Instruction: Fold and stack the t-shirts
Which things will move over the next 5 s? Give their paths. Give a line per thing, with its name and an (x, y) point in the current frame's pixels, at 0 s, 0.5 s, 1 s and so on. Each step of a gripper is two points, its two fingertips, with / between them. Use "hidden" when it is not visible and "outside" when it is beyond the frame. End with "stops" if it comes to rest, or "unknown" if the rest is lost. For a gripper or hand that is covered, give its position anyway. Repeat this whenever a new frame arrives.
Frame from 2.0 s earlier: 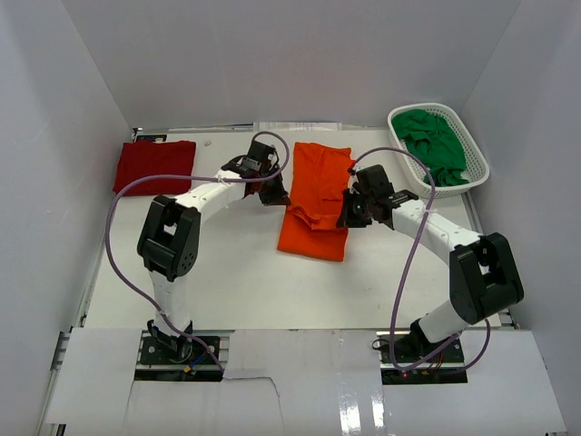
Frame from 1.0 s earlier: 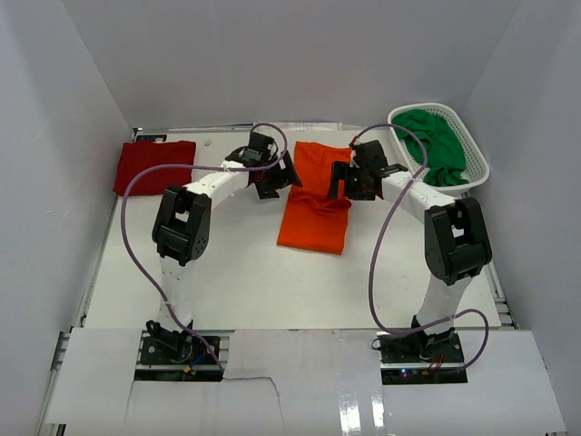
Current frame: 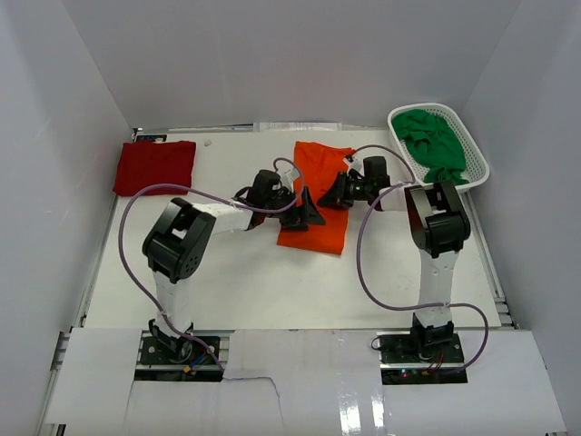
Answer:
robot's left gripper: (308, 227)/(325, 222) (311, 230)/(330, 228) (303, 229)/(325, 226) (262, 223)/(284, 214) (260, 243)/(282, 234) (264, 242)/(285, 230) (265, 241)/(285, 229) (269, 244)/(288, 232) (273, 247)/(290, 235) (274, 248)/(290, 237) (283, 247)/(284, 247)
robot's right gripper: (317, 202)/(317, 203) (315, 185)/(318, 186) (328, 162)/(343, 162) (341, 241)/(359, 247) (336, 255)/(348, 265) (330, 242)/(339, 252) (330, 245)/(330, 245) (329, 242)/(329, 242) (326, 226)/(326, 226) (327, 227)/(327, 227) (332, 241)/(332, 241)

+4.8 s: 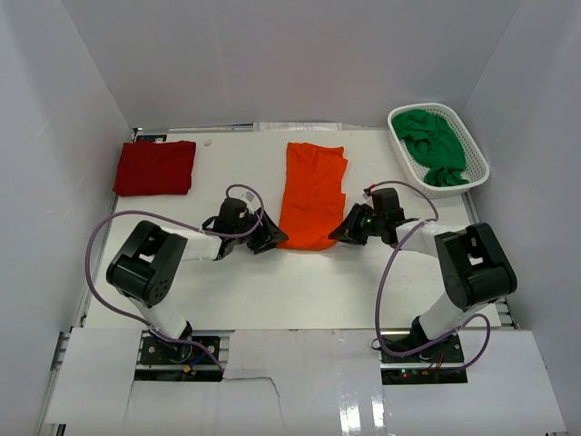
orange t-shirt: (313, 196) (314, 200) (303, 214) (304, 241) (311, 244) (311, 231) (309, 220) (312, 210) (316, 200) (319, 191) (323, 173)
robot's left gripper: (277, 248)/(287, 241) (286, 247)/(286, 247) (285, 268)/(285, 268) (279, 297)/(279, 297) (281, 288)/(281, 288) (288, 262)/(288, 262) (280, 225)/(280, 225) (283, 202)/(283, 202) (290, 176)/(290, 176) (299, 168)/(299, 168) (308, 141)/(308, 141)
robot's right gripper: (330, 236)/(330, 236) (335, 245)/(335, 245) (336, 257)/(336, 257) (337, 287)/(337, 287) (339, 291)/(339, 291) (336, 261)/(336, 261) (334, 234)/(334, 234) (333, 214)/(333, 214) (335, 195)/(335, 195) (340, 182)/(340, 182) (349, 160)/(349, 160)

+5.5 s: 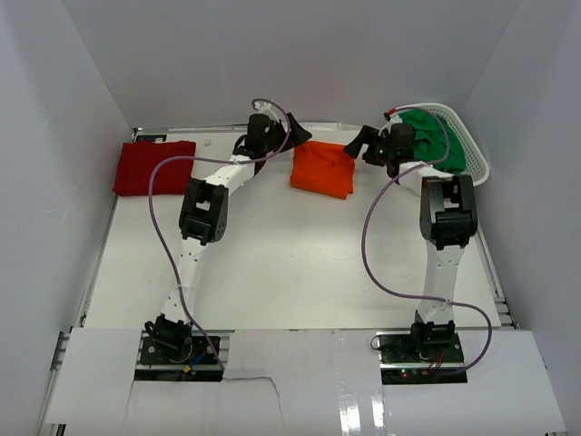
orange t-shirt: (323, 169) (323, 169) (326, 174) (329, 179) (318, 237) (317, 273) (317, 282) stops
robot's left gripper: (294, 141)/(311, 135) (284, 124)/(304, 122) (307, 160)/(319, 160) (309, 172)/(324, 174) (293, 230)/(310, 233) (274, 258)/(293, 260) (272, 244)/(293, 248) (273, 249)/(292, 258) (282, 251)/(295, 260) (287, 250)/(292, 254) (282, 248)/(295, 256)
robot's right gripper: (345, 148)/(363, 153) (349, 135)/(363, 135) (325, 153)/(331, 153) (327, 177)/(332, 177) (317, 234)/(323, 233) (308, 281)/(320, 279) (308, 263)/(331, 255) (339, 260)/(364, 249) (337, 265)/(357, 254) (344, 258)/(347, 256) (344, 257)/(345, 257)

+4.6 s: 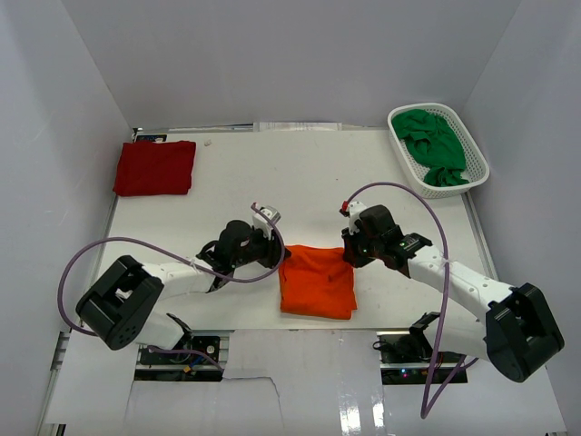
orange t-shirt: (317, 282) (317, 282) (316, 282) (312, 277) (309, 271) (307, 263) (304, 259) stops
robot's left gripper: (287, 250)/(292, 253) (282, 248)/(296, 256) (290, 257)/(294, 260) (293, 244)/(293, 244) (284, 239)/(284, 239) (274, 239)/(274, 239) (262, 223)/(283, 225) (284, 220)/(292, 222) (305, 224)/(305, 224) (305, 233)/(305, 233) (304, 239)/(304, 239)
robot's right gripper: (345, 257)/(346, 257) (344, 257)/(345, 257) (345, 257)/(345, 257) (344, 256)/(344, 256) (336, 242)/(336, 242) (332, 231)/(332, 231) (329, 225)/(340, 220) (319, 244)/(319, 244) (300, 269)/(300, 269) (287, 282)/(287, 282) (285, 284)/(285, 284)

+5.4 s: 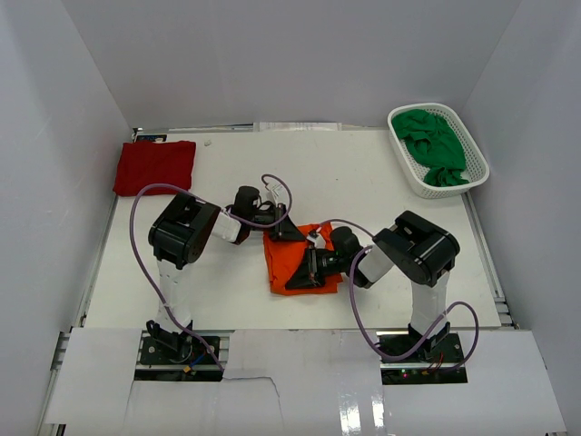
orange t-shirt: (302, 260) (303, 256) (303, 254) (304, 253) (305, 252) (307, 233) (244, 175) (212, 154) (200, 151) (187, 150) (173, 153)
robot's left gripper: (304, 238)/(304, 238) (310, 208)/(310, 208) (288, 193)/(308, 191) (258, 250)/(281, 244) (269, 253)/(289, 246) (295, 233)/(295, 233) (229, 148)/(229, 148) (209, 158)/(209, 158) (201, 150)/(201, 150) (168, 134)/(168, 134) (154, 135)/(154, 135)
robot's right gripper: (286, 285)/(286, 285) (281, 261)/(284, 262) (299, 236)/(318, 234) (322, 233)/(343, 232) (327, 230)/(348, 229) (329, 231)/(350, 230) (328, 231)/(348, 229) (326, 232)/(345, 230) (322, 232)/(341, 230) (319, 230)/(337, 228) (317, 233)/(335, 231)

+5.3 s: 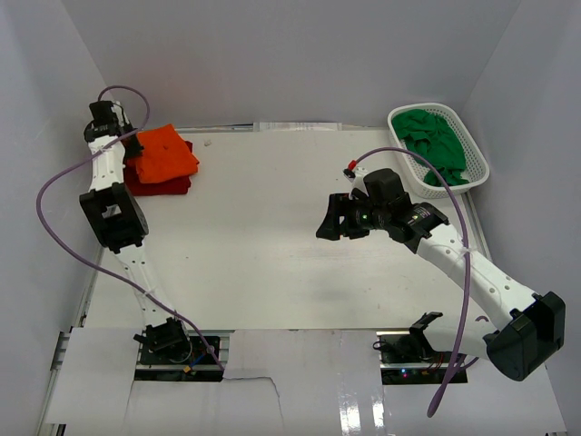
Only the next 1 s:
robot's left gripper: (140, 153)/(140, 153) (116, 164)/(140, 153) (149, 164)/(177, 154)
robot's right gripper: (317, 233)/(335, 231) (317, 234)/(334, 231) (324, 223)/(344, 219)

